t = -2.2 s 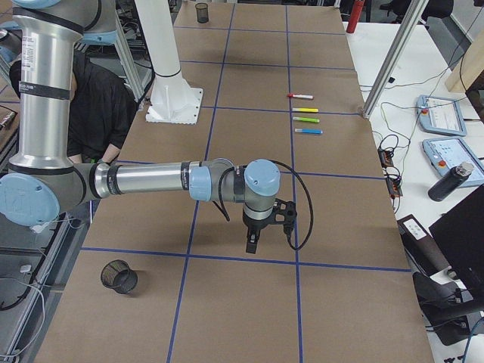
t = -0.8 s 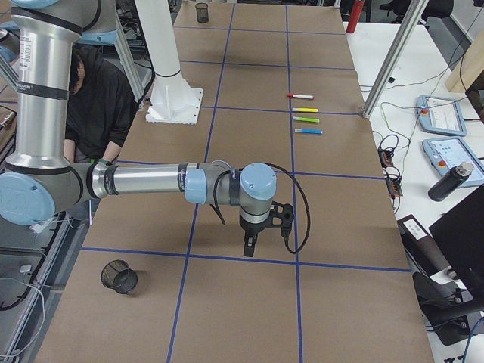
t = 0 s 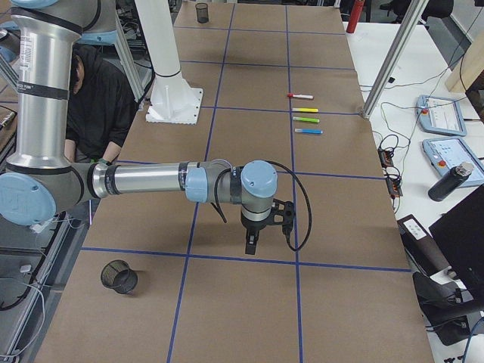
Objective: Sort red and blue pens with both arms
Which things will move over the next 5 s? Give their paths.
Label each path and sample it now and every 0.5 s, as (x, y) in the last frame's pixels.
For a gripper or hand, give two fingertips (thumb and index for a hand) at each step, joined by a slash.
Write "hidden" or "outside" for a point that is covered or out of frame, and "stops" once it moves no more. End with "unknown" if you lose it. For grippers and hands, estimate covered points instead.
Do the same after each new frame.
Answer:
hand on the right: outside outside outside outside (83, 169)/(78, 177) (83, 169)/(78, 177) (82, 168)/(78, 178) (81, 168)/(79, 179) (84, 171)/(82, 180) (89, 174)/(86, 181) (89, 174)/(87, 181)
robot's left gripper: outside outside outside (296, 8)/(296, 16) (304, 33)/(305, 41) (304, 62)/(306, 71) (299, 78)/(301, 88) (297, 87)/(297, 96) (293, 92)/(293, 100) stops
robot's right gripper: (255, 223)/(251, 249) (269, 211)/(268, 237) (274, 207)/(273, 233) (270, 206)/(272, 231) (280, 188)/(283, 211) (299, 146)/(301, 165) (299, 130)/(299, 146) (303, 128)/(303, 144) stops

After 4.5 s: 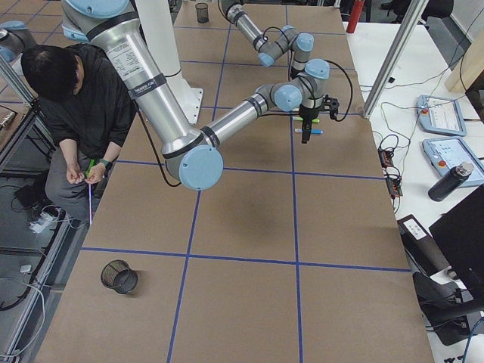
hand on the left: (82, 175)/(79, 181) (83, 176)/(79, 183) (83, 177)/(79, 184) (83, 178)/(78, 184) (83, 179)/(78, 184) (82, 181)/(78, 186) (81, 183)/(78, 191) (83, 185)/(81, 193) (88, 186)/(86, 192) (91, 187)/(90, 192) (92, 187)/(91, 193)
hand on the right: (88, 174)/(85, 181) (89, 174)/(87, 181) (90, 174)/(88, 181) (90, 174)/(88, 181) (91, 175)/(88, 181) (91, 176)/(89, 183) (92, 180)/(95, 190) (92, 183)/(96, 193) (92, 184)/(94, 191) stops
robot's left gripper: (292, 94)/(292, 99) (293, 95)/(293, 96) (301, 85)/(302, 87) (309, 71)/(310, 73) (307, 64)/(308, 65) (307, 63)/(308, 65) stops
robot's right gripper: (304, 127)/(304, 143) (305, 127)/(304, 142) (308, 119)/(308, 133) (309, 119)/(310, 132) (304, 121)/(305, 133) (302, 124)/(304, 135) stops

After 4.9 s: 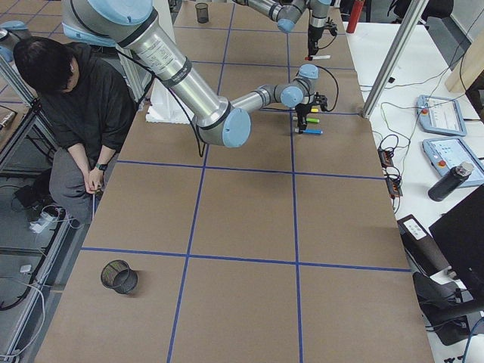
blue pen: (309, 132) (309, 132) (309, 132) (310, 130) (312, 127) (314, 134) (312, 156) (308, 183) (261, 215) (214, 247) (167, 279)
white pen with red cap: (318, 57) (318, 57) (318, 57) (318, 57) (319, 55) (318, 44) (312, 28) (305, 12) (300, 9) (294, 7) (289, 4)
robot's left gripper: (309, 60)/(309, 62) (309, 60)/(310, 62) (309, 60)/(310, 62) (309, 60)/(310, 62) (310, 59)/(311, 60) (310, 48)/(311, 50) (306, 32)/(306, 34) (296, 14)/(296, 16) (284, 7)/(283, 9) (279, 6)/(279, 8) (279, 5)/(279, 7)
robot's right gripper: (299, 127)/(301, 134) (299, 128)/(300, 134) (299, 129)/(300, 135) (299, 132)/(299, 134) (301, 128)/(302, 131) (304, 131)/(305, 133) (303, 153)/(305, 155) (296, 184)/(298, 187) (267, 223)/(269, 226) (207, 262)/(208, 266) (148, 278)/(149, 284)

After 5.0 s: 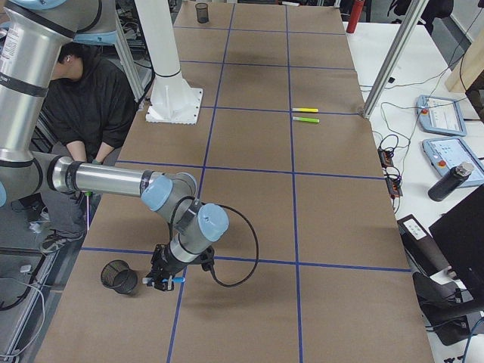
blue pen: (164, 281) (143, 273) (122, 265) (101, 257) (100, 259) (101, 262) (101, 264) (99, 266) (101, 268) (108, 271) (115, 273)
robot's right gripper: (146, 278)/(146, 284) (114, 267)/(113, 273) (100, 255)/(99, 261) (97, 252)/(95, 258) (98, 253)/(96, 259) (96, 255)/(94, 261) (94, 257)/(91, 263) (91, 259)/(88, 264) (91, 260)/(88, 265) (97, 260)/(89, 277) (119, 259)/(107, 289)

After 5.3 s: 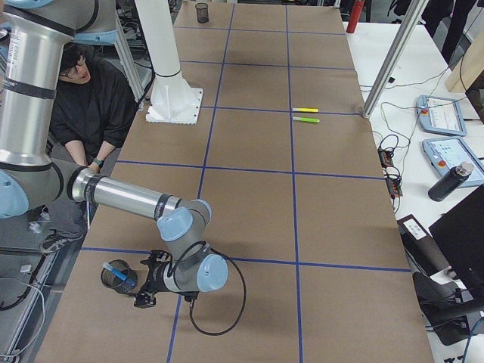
robot's left gripper: outside/(273, 2) (269, 1)/(269, 3) (251, 0)/(251, 2) outside outside outside outside outside outside outside/(197, 2) outside/(211, 1)
robot's right gripper: (144, 264)/(134, 294) (206, 254)/(199, 283) (250, 242)/(246, 267) (268, 222)/(265, 246) (274, 204)/(270, 227) (273, 198)/(270, 222) (273, 197)/(269, 220) (273, 194)/(270, 218) (273, 194)/(270, 217) (273, 193)/(270, 217) (271, 187)/(269, 210)

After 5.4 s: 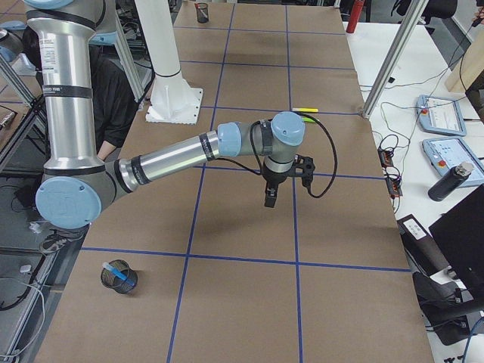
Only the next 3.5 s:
robot's right gripper: (270, 182)/(268, 205) (272, 179)/(270, 203) (273, 186)/(270, 209) (268, 202)/(263, 227) (258, 217)/(253, 243) (251, 225)/(244, 251) (248, 231)/(241, 257) (253, 230)/(246, 256)

